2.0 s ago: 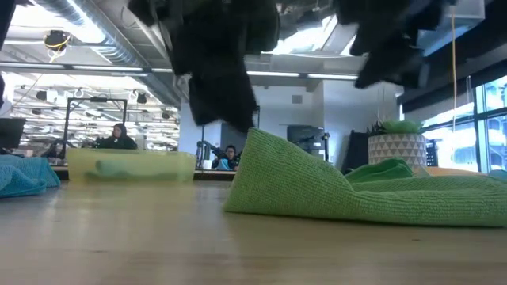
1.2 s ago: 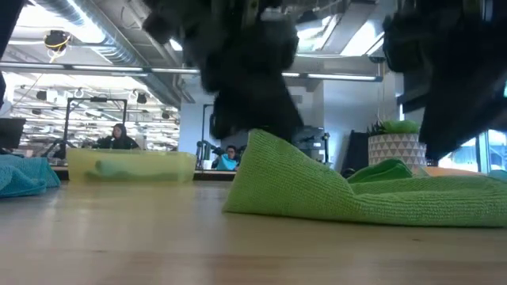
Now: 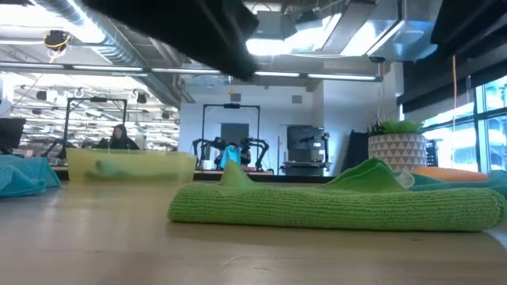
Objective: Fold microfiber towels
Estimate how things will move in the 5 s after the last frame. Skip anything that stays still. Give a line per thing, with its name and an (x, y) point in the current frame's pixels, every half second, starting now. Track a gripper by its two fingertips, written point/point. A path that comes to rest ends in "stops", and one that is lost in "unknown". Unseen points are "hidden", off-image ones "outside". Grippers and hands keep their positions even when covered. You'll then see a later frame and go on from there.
green microfiber towel: (339, 199) (347, 198) (351, 198) (354, 197) (339, 196) (247, 182) (193, 163) (139, 143) (135, 150) (135, 156) (136, 160)
robot's left gripper: (251, 76)/(227, 62) (256, 192)/(229, 206) (280, 153)/(273, 157) (283, 184)/(274, 193) (271, 221)/(270, 226) (212, 152)/(212, 152) (175, 95)/(175, 95) (137, 118)/(137, 118) (140, 138)/(140, 138) (138, 148)/(138, 148) (134, 146)/(141, 144)
robot's right gripper: (437, 48)/(439, 64) (470, 32)/(473, 52) (493, 26)/(495, 49) (499, 33)/(498, 53) outside (434, 13)/(436, 23) outside outside/(372, 5) outside/(365, 7) outside/(365, 7) (356, 2)/(361, 12)

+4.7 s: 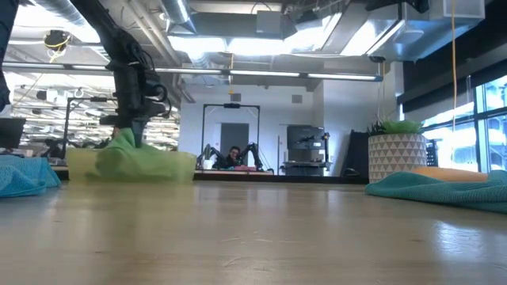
blue microfiber towel: (16, 177) (16, 177) (16, 177) (16, 177) (16, 177) (16, 177) (16, 177) (16, 177) (26, 178) (83, 180) (178, 184)
robot's left gripper: (136, 147)/(138, 147) (137, 138)/(145, 136) (135, 133)/(141, 131) (120, 105)/(123, 100) (59, 82)/(57, 70) (69, 113)/(52, 103) (46, 151)/(20, 136) (50, 163)/(23, 149) (31, 173)/(12, 166) (167, 132)/(167, 132) (292, 130)/(292, 129)
robot's right gripper: outside/(364, 8) (355, 2)/(360, 13) outside/(356, 10) (348, 36)/(355, 51) (267, 20)/(270, 40) (272, 35)/(276, 56) (272, 38)/(277, 58) (273, 40)/(278, 60) (279, 45)/(284, 65) (351, 89)/(357, 101) (359, 69)/(366, 83)

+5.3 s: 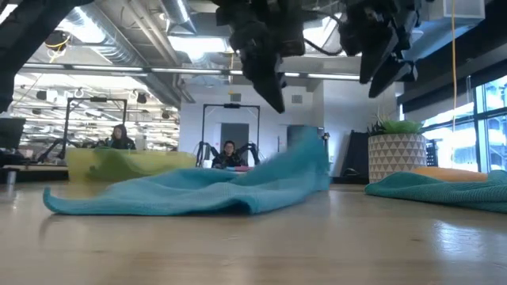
blue microfiber towel: (214, 186) (215, 189) (215, 189) (215, 189) (215, 189) (221, 190) (264, 190) (319, 194) (321, 197) stops
robot's left gripper: (281, 110)/(279, 106) (227, 130)/(224, 124) (200, 119)/(198, 113) (202, 93)/(202, 86) (200, 90)/(199, 84) (202, 90)/(202, 84) (201, 90)/(202, 84) (207, 88)/(208, 81) (176, 91)/(175, 77) (179, 101)/(172, 93) (197, 75)/(194, 68)
robot's right gripper: (362, 84)/(370, 97) (333, 109)/(345, 125) (320, 142)/(339, 155) (304, 164)/(323, 176) (294, 144)/(306, 153) (311, 169)/(328, 181) (389, 156)/(390, 157) (475, 142)/(479, 152) outside (446, 126)/(456, 132) (428, 157)/(459, 172)

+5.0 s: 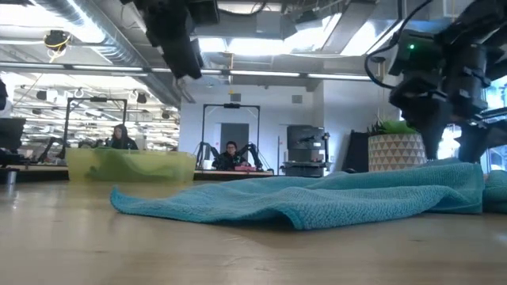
blue microfiber towel: (321, 197) (321, 197) (321, 197) (321, 197) (321, 197) (339, 179) (334, 149) (322, 131) (304, 122) (304, 120) (308, 120)
robot's left gripper: (197, 75)/(194, 68) (198, 71)/(195, 64) (205, 74)/(203, 68) (206, 78)/(204, 73) (208, 75)/(206, 70) (246, 36)/(245, 28) outside outside outside outside outside
robot's right gripper: (428, 157)/(459, 172) (416, 154)/(443, 167) (396, 152)/(410, 161) (425, 163)/(438, 168) (427, 168)/(435, 172) (373, 105)/(373, 105) (351, 11)/(351, 12) outside outside outside outside

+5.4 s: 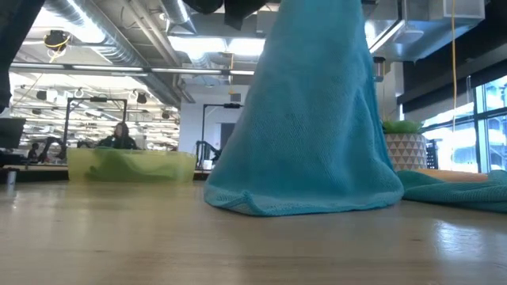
blue microfiber towel: (311, 120) (314, 120) (314, 120) (314, 120) (316, 120) (331, 117) (358, 112) (336, 108) (328, 101) (294, 91) (296, 88)
robot's left gripper: outside outside outside outside outside outside outside outside (280, 21)/(280, 21) outside outside

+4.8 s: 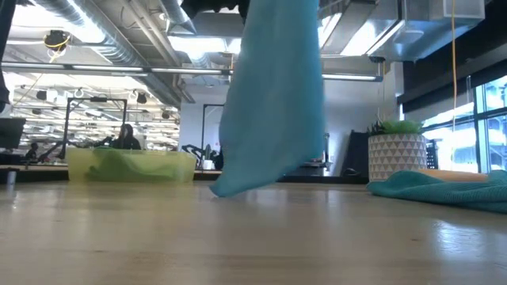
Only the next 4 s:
blue microfiber towel: (274, 85) (294, 90) (283, 91) (304, 93) (309, 97) (272, 104) (235, 120) (218, 140) (257, 169)
robot's left gripper: outside outside outside (305, 0)/outside (307, 20)/(307, 12) (244, 58)/(244, 58) (212, 61)/(212, 61) (202, 89)/(202, 89) (168, 91)/(167, 75)
robot's right gripper: outside outside outside outside outside outside outside (343, 80)/(342, 82) (344, 87)/(343, 89)

